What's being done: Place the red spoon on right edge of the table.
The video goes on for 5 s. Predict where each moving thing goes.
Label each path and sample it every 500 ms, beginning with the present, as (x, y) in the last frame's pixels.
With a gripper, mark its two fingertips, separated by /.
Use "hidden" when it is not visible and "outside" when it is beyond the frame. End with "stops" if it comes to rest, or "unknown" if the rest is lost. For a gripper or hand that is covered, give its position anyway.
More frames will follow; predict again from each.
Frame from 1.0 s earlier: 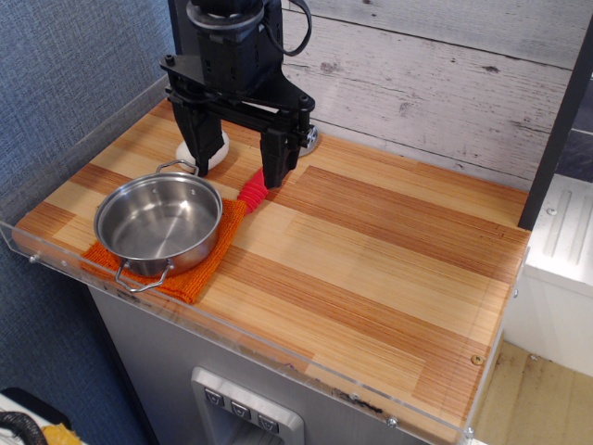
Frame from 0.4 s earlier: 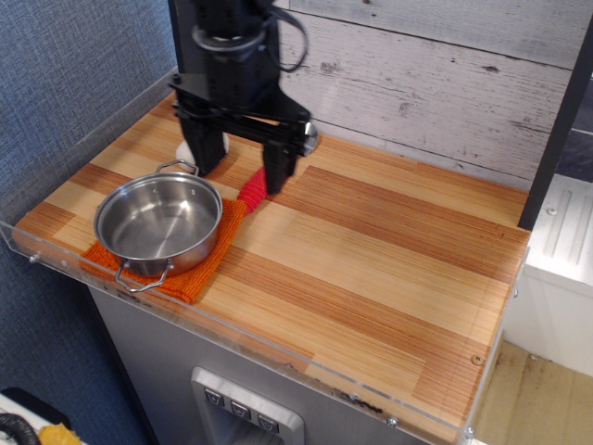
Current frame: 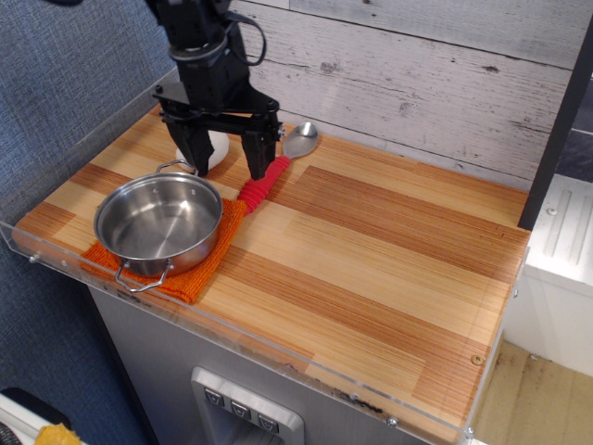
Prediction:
red-handled metal spoon: (276, 169) (276, 169) (276, 169) (276, 169) (277, 170) (277, 163) (328, 136) (401, 175) (435, 272) (436, 298) (440, 309)
black robot gripper: (200, 169)/(258, 179) (208, 159)/(264, 167) (226, 159)/(281, 170) (237, 175)/(291, 190) (246, 188)/(288, 200) (247, 181)/(278, 191) (291, 159)/(324, 169) (359, 205)/(397, 217) (395, 301)/(439, 320) (399, 327)/(441, 344) (403, 337)/(447, 353)

